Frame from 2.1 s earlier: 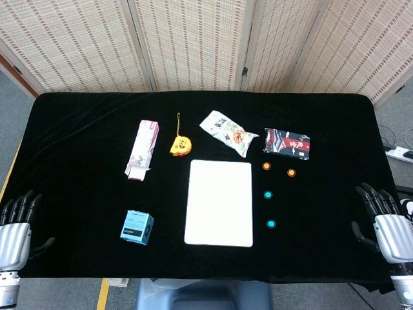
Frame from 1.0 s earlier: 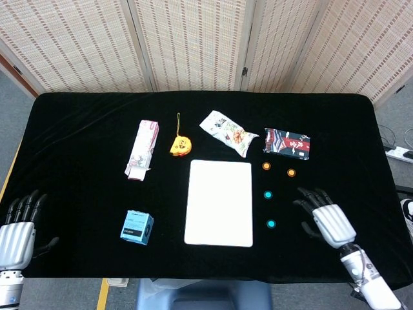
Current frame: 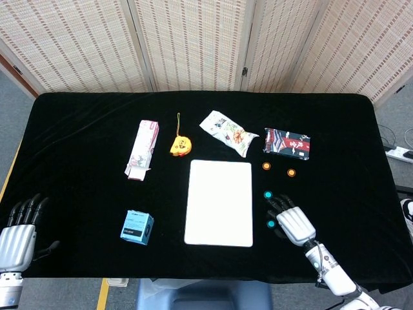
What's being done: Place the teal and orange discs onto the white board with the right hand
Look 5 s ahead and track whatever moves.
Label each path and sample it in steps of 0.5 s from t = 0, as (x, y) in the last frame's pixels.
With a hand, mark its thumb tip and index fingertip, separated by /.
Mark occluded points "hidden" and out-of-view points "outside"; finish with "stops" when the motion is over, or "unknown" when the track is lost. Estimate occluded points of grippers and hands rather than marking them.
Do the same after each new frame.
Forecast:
teal disc: (271, 224) (271, 224) (271, 223) (248, 222) (219, 225) stops
teal disc: (268, 194) (268, 194) (268, 194) (268, 194) (268, 194) hidden (268, 194) (268, 195) (267, 196) (263, 201) (238, 223)
right robot hand: (275, 230)/(268, 216) (273, 229)/(268, 218) (272, 227)/(268, 218) (250, 227)/(243, 217) (221, 230)/(213, 220) (250, 212)/(239, 189) (275, 205)/(268, 190) (271, 202)/(266, 189) (268, 201)/(265, 192) (265, 206)/(261, 197) (241, 229)/(234, 219)

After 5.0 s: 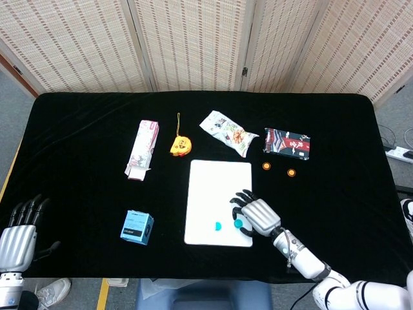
orange disc: (267, 166) (267, 166) (267, 166) (267, 166) (267, 166) (267, 166) (266, 166) (261, 166) (223, 188) (214, 197) (214, 198)
right robot hand: (241, 229)/(234, 219) (234, 232)/(227, 223) (246, 218)/(236, 202) (267, 189)/(261, 172) (272, 176)/(269, 161) (268, 171)/(265, 161) (268, 171)/(266, 161) (263, 170)/(260, 161) (226, 192)/(220, 183) (217, 201)/(208, 187) (240, 194)/(232, 179)

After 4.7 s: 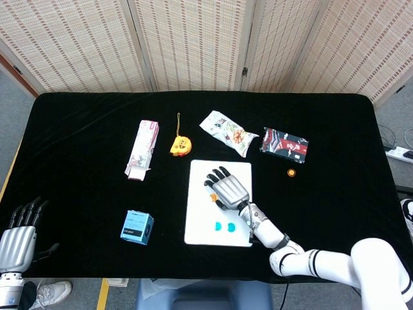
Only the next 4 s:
orange disc: (291, 172) (291, 172) (291, 172) (291, 172) (291, 173) (283, 174) (256, 184) (231, 195) (228, 199)
right robot hand: (216, 201)/(205, 185) (256, 189)/(249, 175) (288, 180)/(286, 167) (294, 179)/(291, 167) (293, 178)/(291, 168) (285, 179)/(282, 170) (259, 189)/(255, 180) (234, 200)/(228, 191) (231, 203)/(225, 194)

